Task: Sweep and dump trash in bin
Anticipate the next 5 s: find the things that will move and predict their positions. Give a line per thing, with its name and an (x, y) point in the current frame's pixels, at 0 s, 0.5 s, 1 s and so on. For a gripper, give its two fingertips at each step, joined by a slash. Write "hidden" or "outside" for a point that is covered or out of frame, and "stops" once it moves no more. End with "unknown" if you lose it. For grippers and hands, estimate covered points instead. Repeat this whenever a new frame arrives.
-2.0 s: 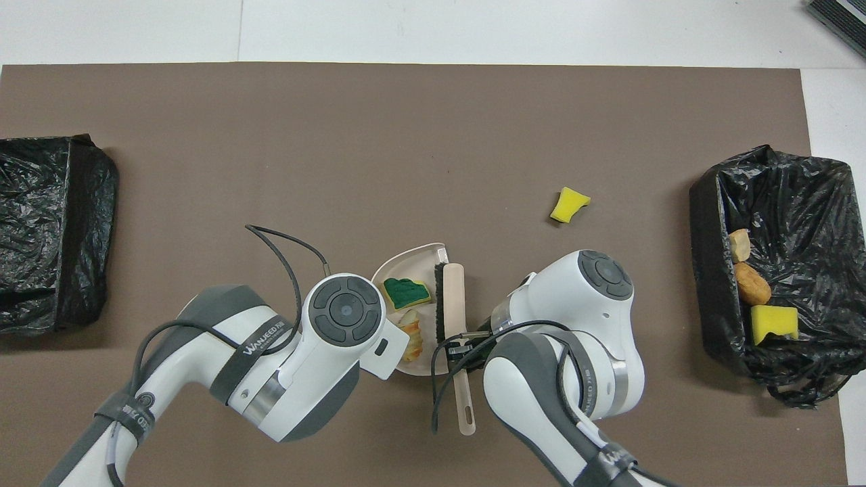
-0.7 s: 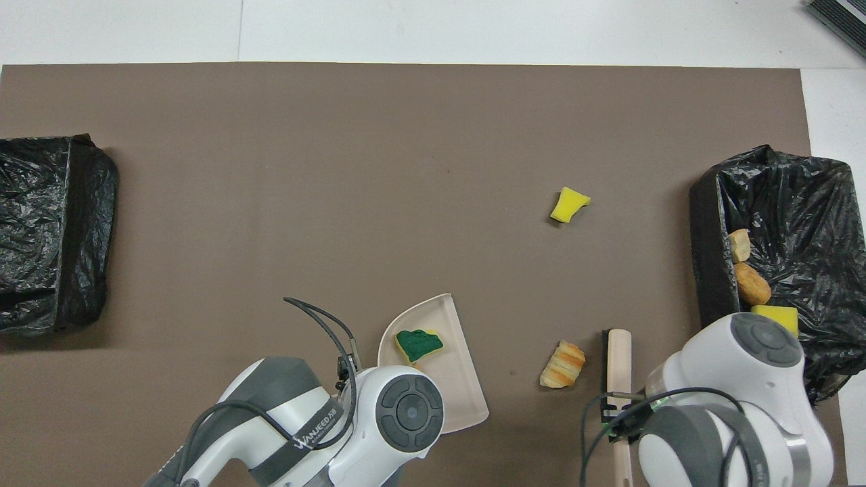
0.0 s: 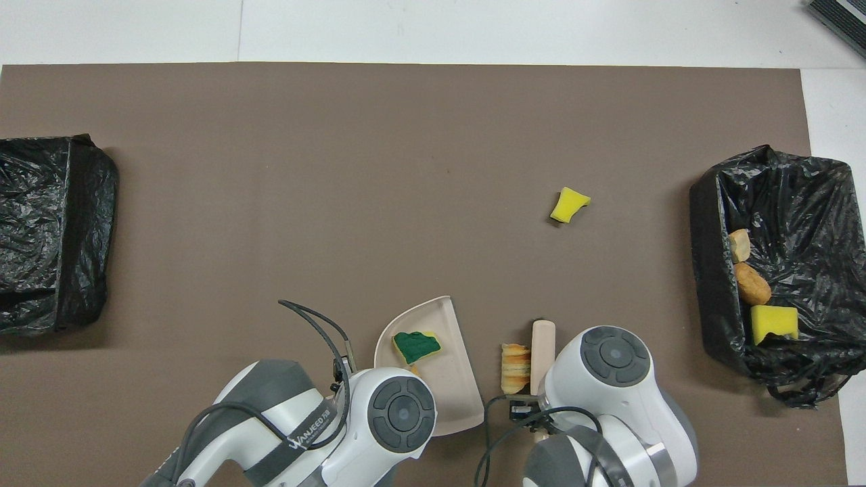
beige dustpan: (413, 369) (403, 364) (402, 363) (403, 319) (405, 274) (409, 270) (410, 283) (404, 289) (401, 288) (413, 295) (404, 285)
beige hand brush: (541, 403) (479, 398) (475, 396) (545, 325) (617, 252) (618, 237) (567, 257) (504, 278) (481, 292) (522, 288) (576, 279)
green and yellow sponge: (417, 346) (410, 341) (410, 341) (402, 295) (394, 249) (399, 243) (403, 258) (399, 264) (395, 264) (399, 268) (390, 261)
yellow sponge piece: (570, 204) (570, 204) (570, 204) (570, 204) (570, 204) (570, 204) (525, 219) (459, 241) (429, 249) (436, 254) (431, 247)
croissant piece: (410, 388) hidden hidden hidden (407, 295) (412, 292) hidden hidden hidden (412, 318) (398, 308)
croissant piece: (516, 368) (461, 359) (453, 358) (442, 312) (430, 264) (434, 259) (436, 271) (433, 279) (428, 281) (433, 288) (423, 281)
robot's left gripper: (348, 406)/(343, 387) (340, 398)/(335, 380) (340, 379)/(334, 361) (332, 342)/(324, 326) (342, 313)/(333, 297) (353, 313)/(345, 297) (352, 320)/(345, 304) (348, 327)/(341, 310) (348, 326)/(341, 310) (348, 320)/(344, 303) (323, 303)/(321, 284)
robot's right gripper: (552, 427)/(538, 425) (479, 418)/(466, 417) (492, 401)/(479, 401) (572, 347)/(558, 349) (637, 276)/(622, 279) (629, 252)/(616, 256) (569, 274)/(556, 276) (518, 296)/(506, 301) (489, 315)/(479, 320) (540, 304)/(529, 308) (590, 298)/(578, 301)

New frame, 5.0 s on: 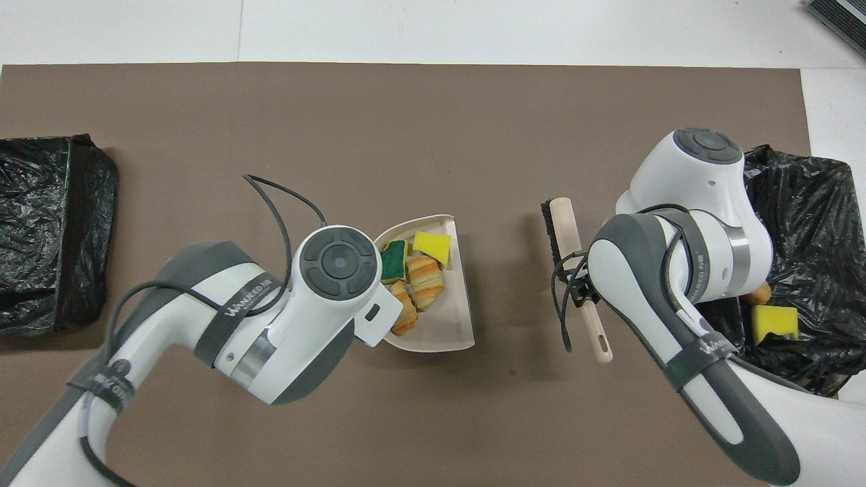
beige dustpan: (405, 285) (292, 242) (101, 215) (15, 204) hidden hidden hidden (39, 238) (183, 246) (320, 247) (387, 242)
beige hand brush: (576, 279) (535, 294) (449, 361) (418, 406) (413, 418) stops
green and yellow sponge: (391, 261) (279, 218) (86, 191) hidden hidden hidden (23, 227) hidden hidden (16, 229) (16, 229)
yellow sponge piece: (432, 248) (326, 203) (135, 176) hidden hidden hidden (41, 188) hidden (41, 188) stops
croissant piece: (399, 308) (288, 269) (100, 244) hidden hidden hidden (19, 275) hidden hidden (19, 275) (19, 275)
croissant piece: (424, 281) (318, 242) (132, 217) hidden hidden hidden (46, 238) hidden hidden (46, 238) (46, 238)
robot's left gripper: (324, 303)/(321, 284) (192, 262)/(190, 242) outside outside outside outside outside outside (144, 285)/(137, 266) (293, 305)/(280, 292) (384, 298)/(366, 294)
robot's right gripper: (591, 298)/(578, 301) (548, 313)/(534, 314) (457, 380)/(443, 380) (439, 421)/(425, 423) (423, 446)/(410, 448) (443, 427)/(400, 428) (516, 326)/(461, 328) (611, 258)/(556, 269) (712, 212)/(656, 231) (782, 197)/(719, 212) (829, 188)/(761, 199)

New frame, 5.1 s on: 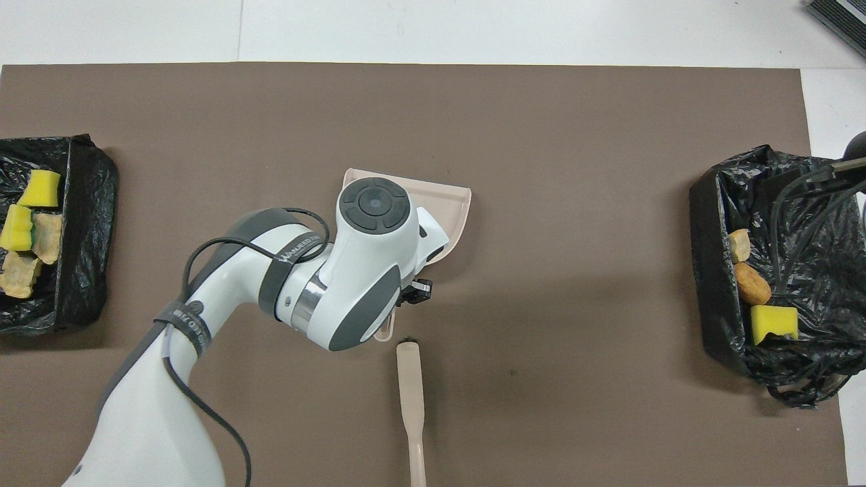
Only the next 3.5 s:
beige dustpan: (402, 239) (419, 238) stops
robot's left gripper: (402, 297)/(384, 295) (418, 294)/(400, 292) (412, 269)/(359, 266) (313, 247)/(253, 245) (206, 261)/(142, 254) (118, 252)/(38, 242) (109, 233)/(29, 221) (105, 260)/(26, 248)
robot's right gripper: (838, 185)/(769, 196) (845, 206)/(767, 197) outside/(801, 213) outside/(800, 205) (859, 212)/(783, 207) stops

